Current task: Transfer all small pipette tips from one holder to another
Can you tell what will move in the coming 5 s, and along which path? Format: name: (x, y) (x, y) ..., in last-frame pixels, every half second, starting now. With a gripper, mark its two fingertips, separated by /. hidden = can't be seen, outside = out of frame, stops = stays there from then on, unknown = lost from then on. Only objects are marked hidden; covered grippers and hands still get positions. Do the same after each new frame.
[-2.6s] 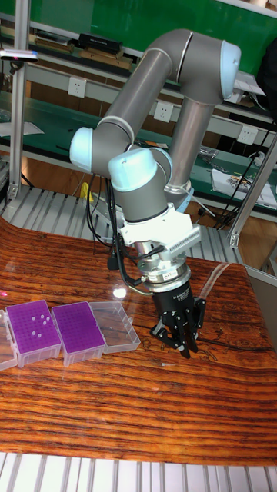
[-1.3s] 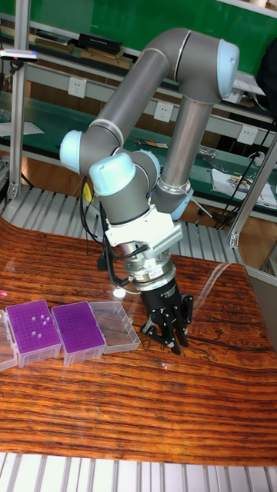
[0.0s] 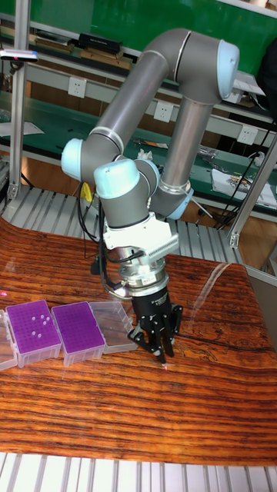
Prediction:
black two-finger gripper: (163, 363)/(171, 356) (154, 362)/(163, 355) (147, 361)/(157, 354) (149, 360)/(159, 354) (152, 361)/(162, 354) (159, 362)/(169, 355) (164, 363)/(174, 356) (163, 366)/(172, 358) (164, 367)/(172, 359) (165, 367)/(173, 359) (167, 367)/(175, 360)

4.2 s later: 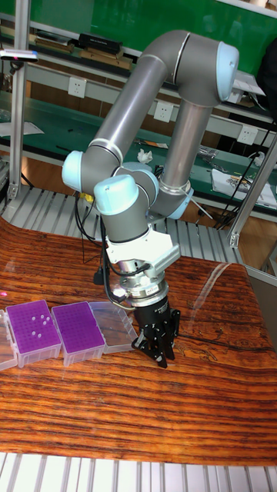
black two-finger gripper: (164, 367)/(172, 359) (166, 367)/(174, 359) (168, 367)/(176, 360) (168, 369)/(176, 361) (168, 370)/(176, 362) (169, 371)/(177, 363) (170, 371)/(178, 363) (170, 371)/(178, 363) (170, 371)/(177, 364) (170, 371)/(176, 365) (168, 372)/(173, 367)

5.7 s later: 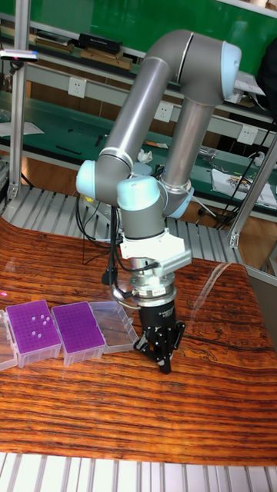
black two-finger gripper: (165, 374)/(168, 371) (160, 371)/(164, 368) (154, 368)/(160, 365) (148, 365)/(156, 362) (152, 364)/(161, 360) (156, 362)/(166, 358) (158, 363)/(167, 359) (158, 365)/(167, 362) (158, 367)/(167, 364) stops

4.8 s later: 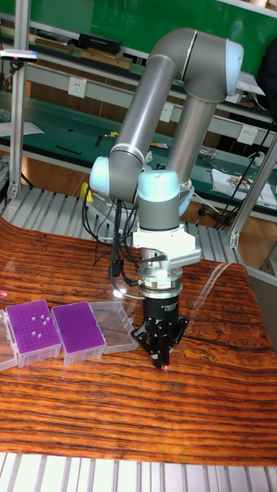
small clear pipette tip: (162, 367) (162, 367) (162, 367) (162, 367) (162, 367) (162, 368) (161, 368) (160, 369) (157, 368) (154, 367) (150, 364)
black two-finger gripper: (158, 368)/(166, 364) (157, 368)/(165, 364) (157, 367)/(165, 364) (157, 367)/(165, 364) (157, 367)/(164, 365) (157, 367)/(163, 366) (156, 367)/(162, 366) (156, 367)/(161, 366) (153, 366)/(158, 365) (151, 365)/(155, 364) (147, 363)/(151, 362)

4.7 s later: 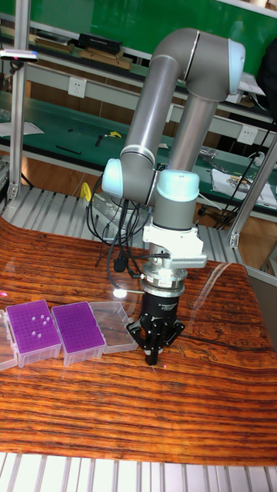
small clear pipette tip: (152, 366) (148, 363) (143, 360) (136, 355) (127, 349) (119, 344) (109, 338) (95, 333) (80, 327) (69, 323) (59, 318)
black two-finger gripper: (149, 364)/(154, 364) (145, 361)/(149, 361) (141, 358)/(145, 358) (134, 353)/(138, 353) (124, 347)/(128, 347) (117, 342)/(121, 342) (107, 336)/(111, 336) (93, 330)/(97, 330) (77, 324)/(81, 324) (67, 319)/(70, 319) (57, 315)/(60, 315)

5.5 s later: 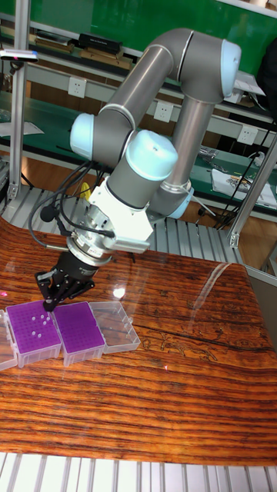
small clear pipette tip: (49, 314) (45, 311) (42, 309) (41, 306) (40, 304) (39, 301) (39, 296) (39, 290) (39, 289) (39, 291) (39, 292)
black two-finger gripper: (47, 310)/(50, 311) (43, 307)/(46, 308) (40, 305)/(44, 306) (39, 303)/(43, 303) (38, 301)/(41, 301) (37, 298)/(41, 298) (37, 293)/(40, 293) (37, 287)/(40, 287) (37, 286)/(40, 286) (37, 288)/(41, 288) (37, 289)/(41, 289)

